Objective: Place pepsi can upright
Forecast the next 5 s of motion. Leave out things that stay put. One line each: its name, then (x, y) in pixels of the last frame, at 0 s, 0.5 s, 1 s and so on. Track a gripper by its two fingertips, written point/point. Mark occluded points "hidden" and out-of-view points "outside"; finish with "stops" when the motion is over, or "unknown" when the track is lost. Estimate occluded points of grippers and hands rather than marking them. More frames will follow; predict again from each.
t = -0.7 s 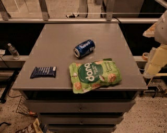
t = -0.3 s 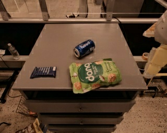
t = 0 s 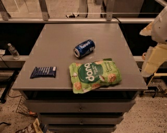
blue Pepsi can: (84, 49) (84, 49) (84, 49) (84, 49) (84, 49) (84, 49) (84, 49) (85, 49) (85, 49) (88, 45) (87, 40)
robot gripper: (140, 34)/(145, 76) (110, 26)/(122, 65) (95, 23)/(111, 59) (86, 22)/(107, 56) (76, 25)/(100, 53) (69, 30)/(95, 51) (69, 36)/(95, 51) (75, 41)/(93, 52) (80, 46)/(90, 53) (84, 42)/(92, 49) (83, 36)/(91, 45)

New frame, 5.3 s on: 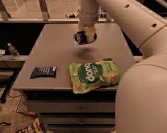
blue Pepsi can: (85, 37) (87, 36) (87, 33) (85, 35) (83, 38) (81, 40) (81, 42) (80, 43) (80, 43) stops
robot gripper: (81, 34)/(89, 43) (84, 32)/(89, 42) (84, 31)/(88, 40) (82, 33)/(85, 42) (80, 36)/(81, 45) (79, 37)/(79, 46) (79, 38)/(78, 47) (79, 39)/(78, 48) (79, 39)/(77, 48) (78, 37)/(76, 49) (78, 34)/(74, 53)

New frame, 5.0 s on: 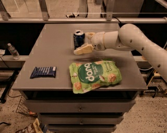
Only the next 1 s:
robot gripper: (78, 34)/(74, 53) (93, 29)/(84, 50) (107, 24)/(93, 48)

